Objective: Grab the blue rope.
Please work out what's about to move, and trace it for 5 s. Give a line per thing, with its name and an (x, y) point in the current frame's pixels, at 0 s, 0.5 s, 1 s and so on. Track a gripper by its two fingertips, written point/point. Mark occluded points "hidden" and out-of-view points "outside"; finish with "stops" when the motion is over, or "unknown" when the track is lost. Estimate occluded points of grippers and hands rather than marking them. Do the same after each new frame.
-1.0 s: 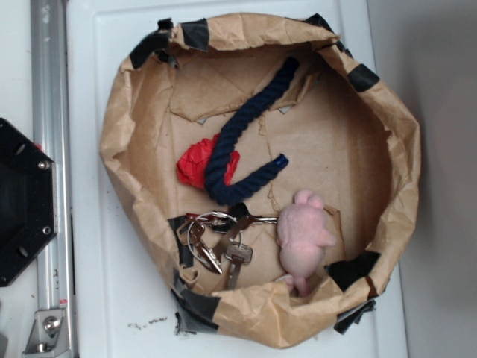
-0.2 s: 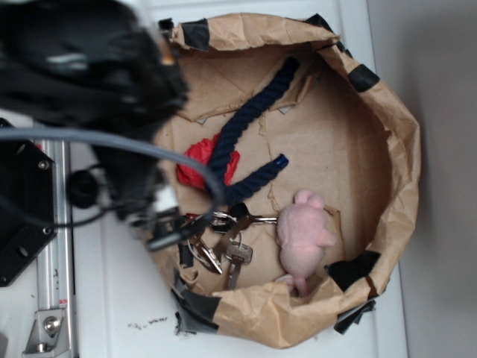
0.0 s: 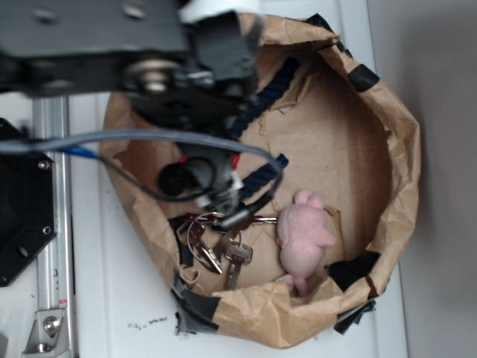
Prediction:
blue rope: (246, 137) (243, 137) (238, 136) (252, 137) hidden hidden (260, 181) stops
red crumpled paper: (206, 163) (203, 162) (198, 160) (221, 142) hidden hidden (180, 175) hidden hidden (180, 185) (186, 191)
black robot gripper: (214, 181)/(183, 104) (237, 175)/(204, 115) (233, 170)/(205, 125) (248, 159)/(233, 132) (272, 175)/(265, 142) (252, 192)/(244, 136) (233, 209)/(224, 131) (250, 243)/(244, 167) (250, 268)/(247, 190) (258, 265)/(262, 188) (289, 268)/(300, 198)

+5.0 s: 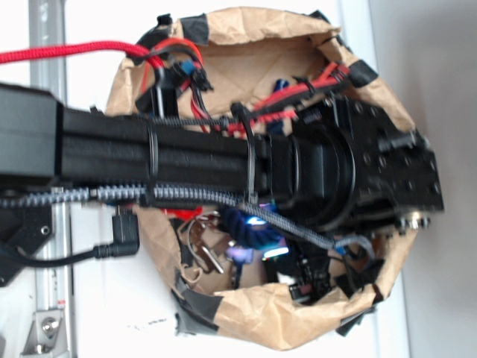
blue rope: (260, 181) (260, 181) (260, 181) (260, 181) (260, 181) (260, 181) (260, 181) (260, 181) (260, 181) (259, 173) (259, 169)
red crumpled paper: (186, 191) hidden hidden (195, 169) (195, 169) hidden (192, 176) hidden hidden hidden hidden
bunch of keys: (224, 239) (224, 239) (224, 239) (224, 239) (224, 239) (224, 239) (224, 239) hidden (224, 239) (221, 232) (219, 227)
black robot gripper: (289, 268)/(300, 198) (281, 267)/(286, 183) (272, 265)/(272, 168) (189, 271)/(179, 121) (173, 272)/(160, 108) (213, 265)/(201, 123) (240, 247)/(236, 155) (244, 257)/(239, 177) (252, 257)/(244, 186) (247, 239)/(243, 198) (244, 227)/(242, 205)

